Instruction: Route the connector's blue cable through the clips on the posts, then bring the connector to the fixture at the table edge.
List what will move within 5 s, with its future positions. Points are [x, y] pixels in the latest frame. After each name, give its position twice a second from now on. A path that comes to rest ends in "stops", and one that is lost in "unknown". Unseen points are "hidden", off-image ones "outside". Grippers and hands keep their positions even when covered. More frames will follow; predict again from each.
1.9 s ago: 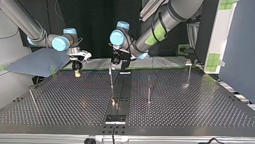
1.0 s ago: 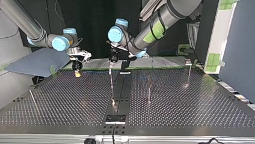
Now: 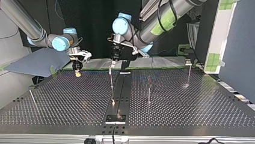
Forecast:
small cable connector: [79, 75] [78, 75] [79, 75] [80, 75] [80, 75] [80, 75] [76, 76] [71, 77] [57, 82] [40, 86] [33, 83]
thin blue cable: [140, 78] [140, 78] [141, 78] [141, 78] [141, 78] [141, 78] [138, 77] [134, 75] [125, 72] [116, 71] [112, 70]
robot's left gripper: [114, 65] [118, 65] [124, 61] [129, 57] [134, 49] [139, 40] [143, 32] [147, 27] [147, 26] [147, 27] [146, 28]
robot's right gripper: [79, 73] [79, 73] [79, 73] [80, 73] [80, 73] [80, 73] [80, 73] [72, 75] [59, 80] [40, 84] [33, 81]

